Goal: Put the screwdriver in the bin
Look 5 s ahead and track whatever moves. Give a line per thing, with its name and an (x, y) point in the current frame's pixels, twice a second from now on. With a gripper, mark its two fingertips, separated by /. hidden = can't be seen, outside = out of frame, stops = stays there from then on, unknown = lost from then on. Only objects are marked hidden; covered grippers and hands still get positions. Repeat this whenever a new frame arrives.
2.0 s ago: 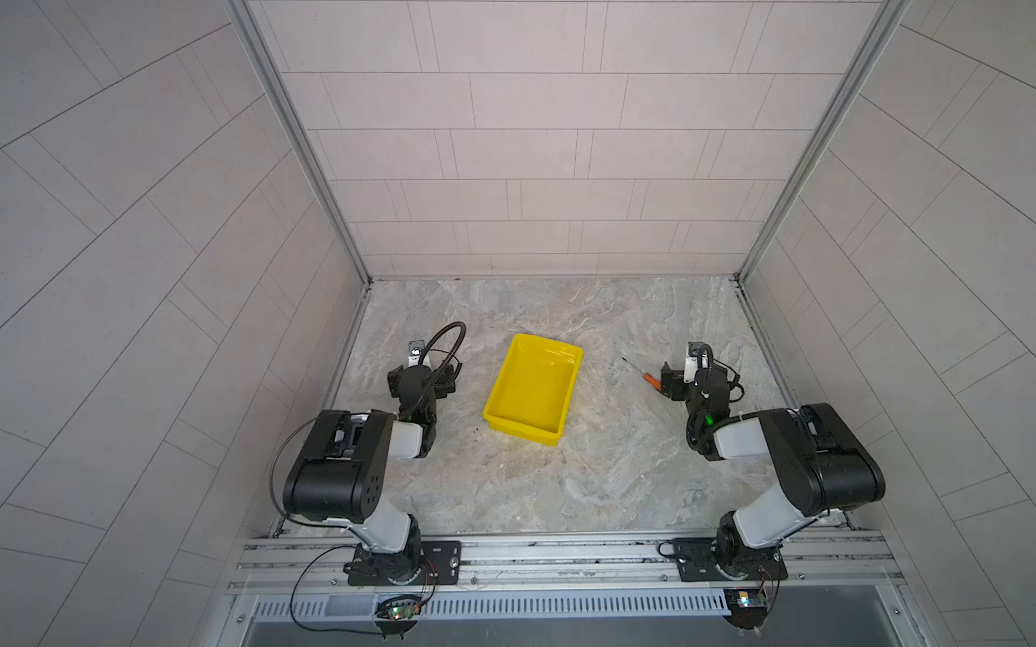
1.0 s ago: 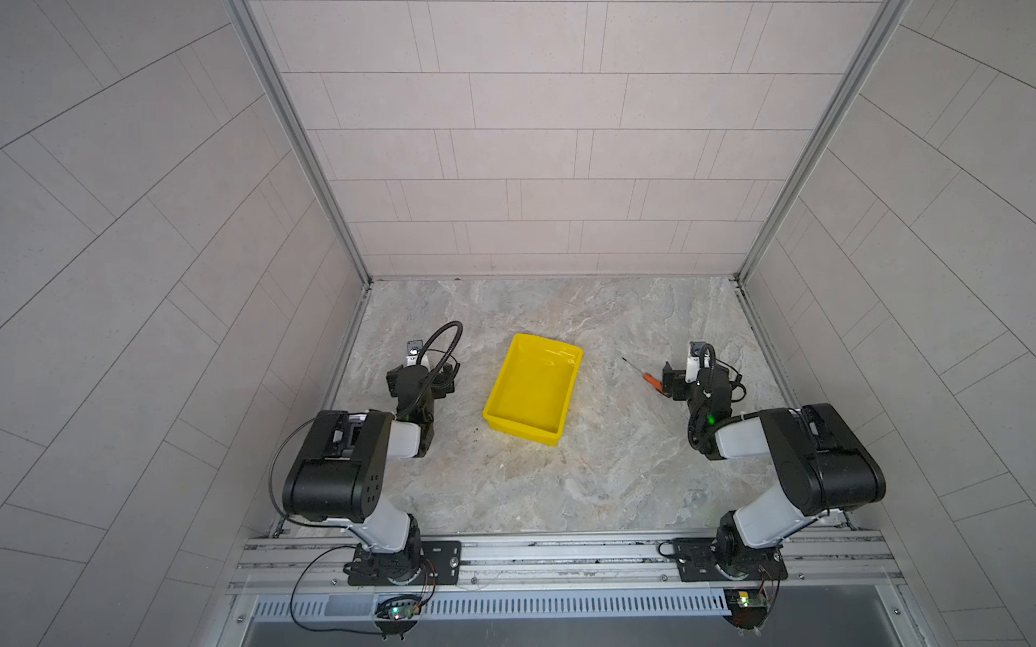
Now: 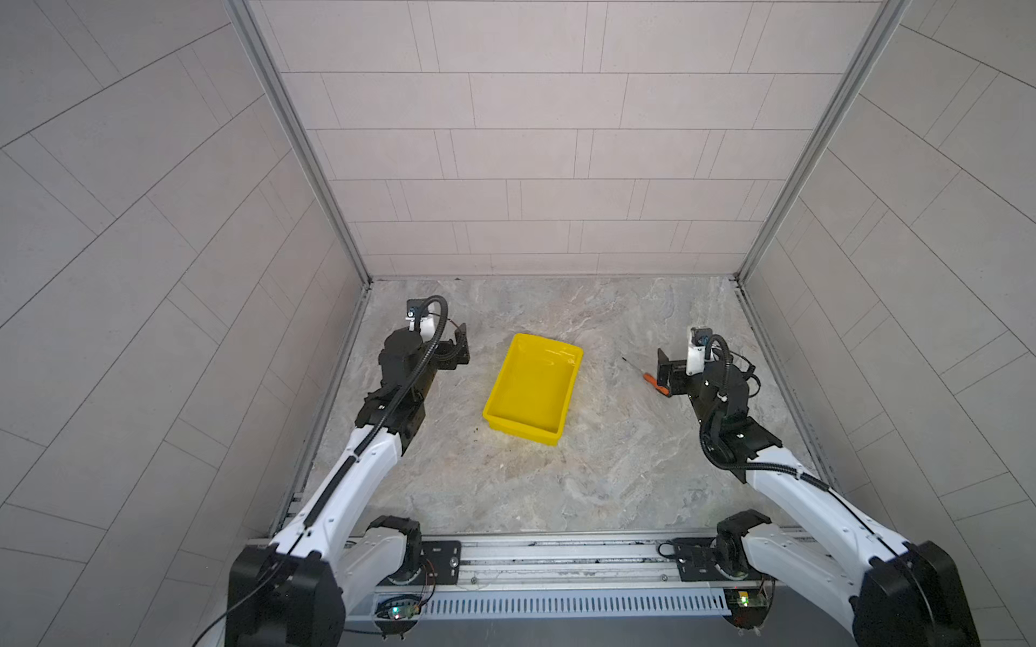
orange-handled screwdriver: (649, 377) (649, 377) (649, 377) (649, 377) (649, 377) (649, 377) (653, 373) (656, 370) (639, 383) (612, 391) (560, 376)
left gripper: (406, 330)/(463, 325) (413, 401)/(463, 396) (407, 411)/(450, 412) (408, 416)/(447, 418) stops
right gripper: (660, 349)/(715, 351) (683, 409)/(732, 417) (675, 412)/(725, 419) (648, 397)/(691, 400) (646, 376)/(677, 377) (650, 381)/(670, 378) (651, 384)/(665, 382) (651, 385)/(664, 383) (637, 402)/(649, 398) (601, 415)/(614, 413) (549, 399)/(562, 399)

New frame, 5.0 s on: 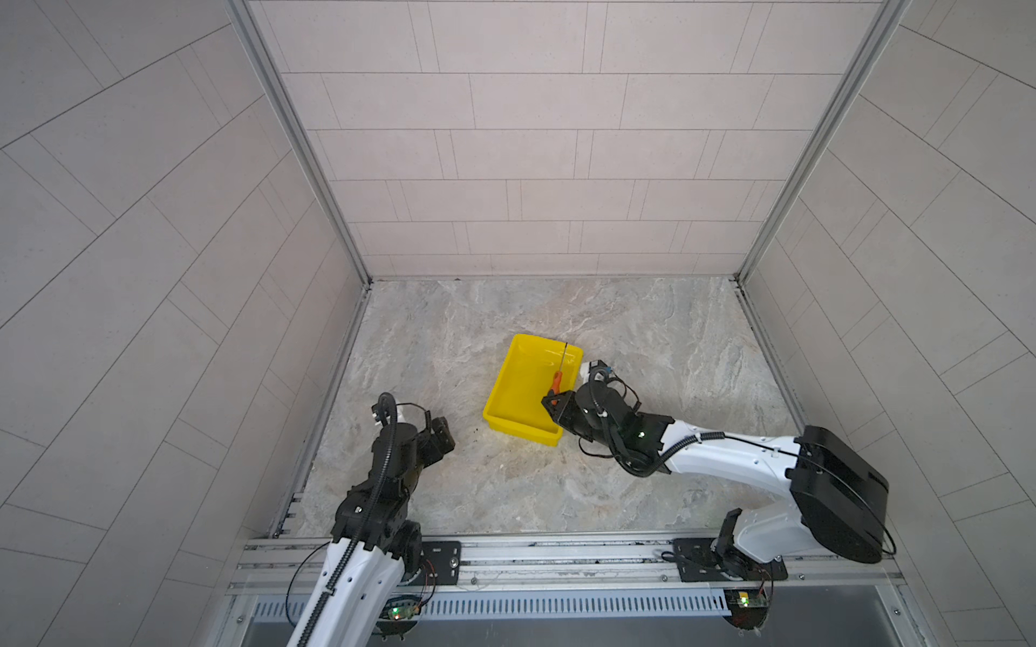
orange-handled screwdriver: (557, 375) (530, 376) (516, 386) (508, 391) stops
left gripper: (406, 419)/(445, 419) (406, 421)/(445, 421) (406, 421)/(445, 421) (406, 421)/(445, 421) (406, 421)/(445, 421) (406, 421)/(445, 422) (406, 421)/(445, 420) (406, 420)/(444, 420) (407, 418)/(445, 422) (401, 409)/(440, 406) (382, 384)/(430, 355)
right gripper: (546, 398)/(559, 398) (518, 394)/(532, 396) (513, 391)/(532, 397) (562, 387)/(599, 386) (658, 405)/(705, 411) (677, 407)/(726, 414) (677, 381)/(727, 386) (680, 373)/(733, 377) (678, 369)/(732, 375) (673, 361)/(728, 367) (672, 364)/(727, 367)

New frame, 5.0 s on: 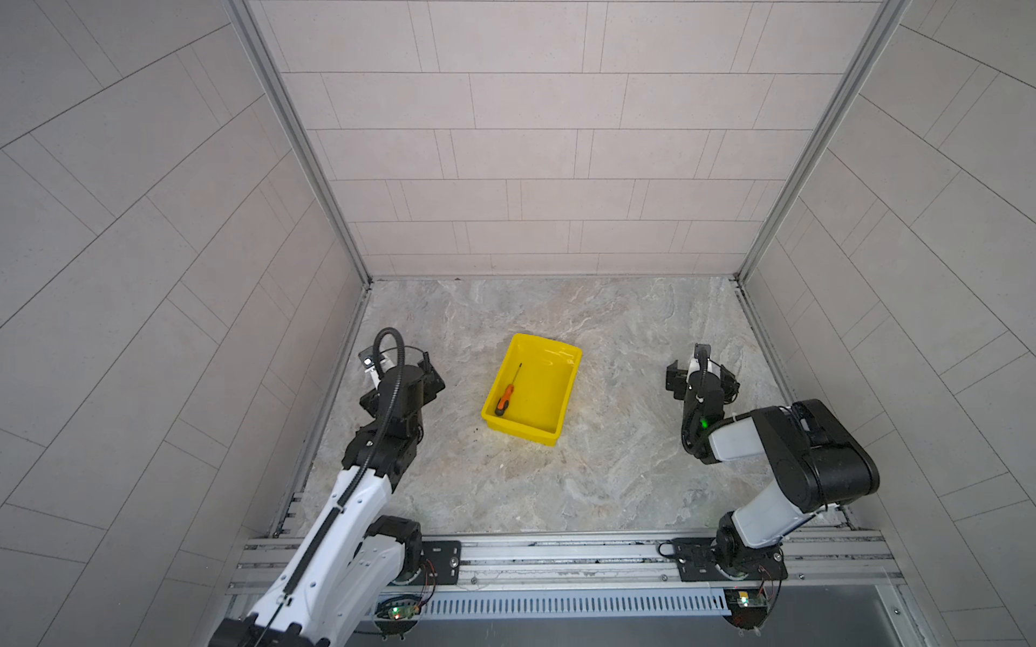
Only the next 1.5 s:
left gripper: (382, 385)/(427, 354) (387, 371)/(452, 360) (388, 373)/(445, 359) (402, 369)/(460, 365)

